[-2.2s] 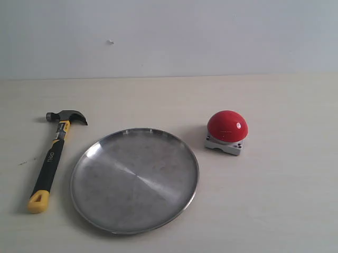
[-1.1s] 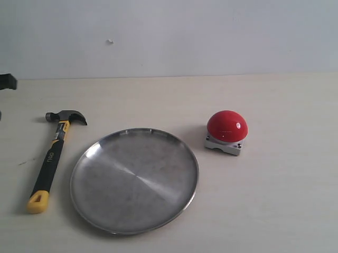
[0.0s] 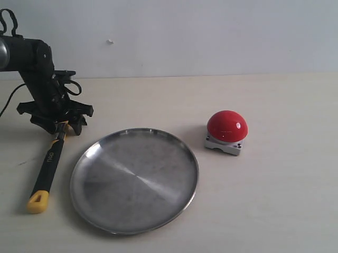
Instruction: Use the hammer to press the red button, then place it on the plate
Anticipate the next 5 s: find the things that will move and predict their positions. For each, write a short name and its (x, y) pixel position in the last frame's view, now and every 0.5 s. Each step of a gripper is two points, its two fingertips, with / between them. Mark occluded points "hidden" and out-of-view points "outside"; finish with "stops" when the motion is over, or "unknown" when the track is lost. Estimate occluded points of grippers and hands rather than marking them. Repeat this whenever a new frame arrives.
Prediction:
black and yellow claw hammer: (52, 158) (49, 158) (47, 152) (60, 120) (70, 105) (78, 97) (88, 82) (96, 74) (104, 75) (110, 78) (111, 80)
robot's left gripper: (56, 131)/(82, 132) (59, 134)/(78, 134) (62, 134)/(74, 134) (62, 96)/(75, 96) (77, 81)/(89, 79) (81, 64)/(94, 63) (95, 43)/(109, 43) (96, 38)/(110, 37) (109, 38)/(123, 35) (110, 40)/(124, 38) (111, 43)/(125, 41)
robot's right gripper: outside outside outside outside outside outside outside (189, 103)/(201, 102) (123, 95)/(148, 94) (98, 101)/(126, 97) (102, 107)/(132, 105)

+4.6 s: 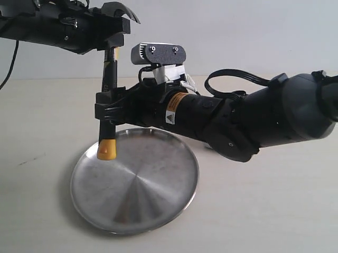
black and yellow claw hammer: (110, 78) (111, 80) (112, 81) (117, 81) (121, 81) (129, 94) (148, 82) (197, 81) (251, 103) (276, 119) (279, 114)
robot's left gripper: (110, 41)/(124, 39) (111, 43)/(125, 41) (113, 44)/(126, 41) (121, 45)/(135, 43) (121, 44)/(135, 42) (115, 39)/(138, 37) (82, 39)/(87, 39) (41, 54)/(41, 55) (9, 103)/(10, 103) outside outside
robot's right gripper: (97, 100)/(125, 97) (97, 111)/(127, 108) (89, 104)/(119, 102) (93, 113)/(118, 111) (103, 109)/(115, 109) (112, 113)/(123, 114) (147, 104)/(158, 104) (192, 82)/(205, 80) (230, 115)/(243, 112) (263, 145)/(276, 143) (268, 135)/(281, 133)

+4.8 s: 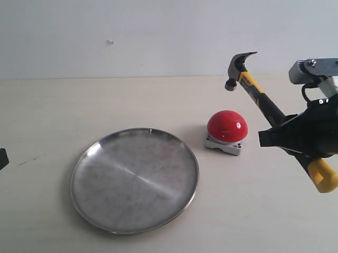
black and yellow claw hammer: (278, 121) (280, 104) (287, 88) (300, 75) (290, 64) (194, 72) (144, 113) (134, 149) (139, 159) (135, 166) (133, 166)
red dome button on grey base: (227, 132) (227, 132) (225, 133) (222, 135) (220, 136) stops
robot's right gripper: (265, 139)/(279, 137) (270, 154)/(284, 153) (268, 95)/(282, 95) (264, 164)/(277, 164) (282, 72)/(297, 73) (169, 88)/(183, 88) (124, 128)/(135, 131) (121, 163)/(132, 165) (124, 166)/(135, 170) (119, 173)/(129, 178) (120, 174)/(130, 178)

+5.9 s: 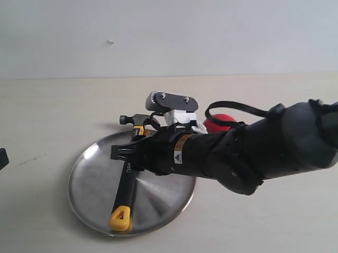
robot's right gripper: (123, 154)/(146, 155) (143, 121)/(144, 121) (170, 119)/(170, 119) (211, 145)/(211, 145) (214, 151)/(214, 151) (230, 133)/(230, 133) (334, 81)/(334, 81) outside outside outside outside

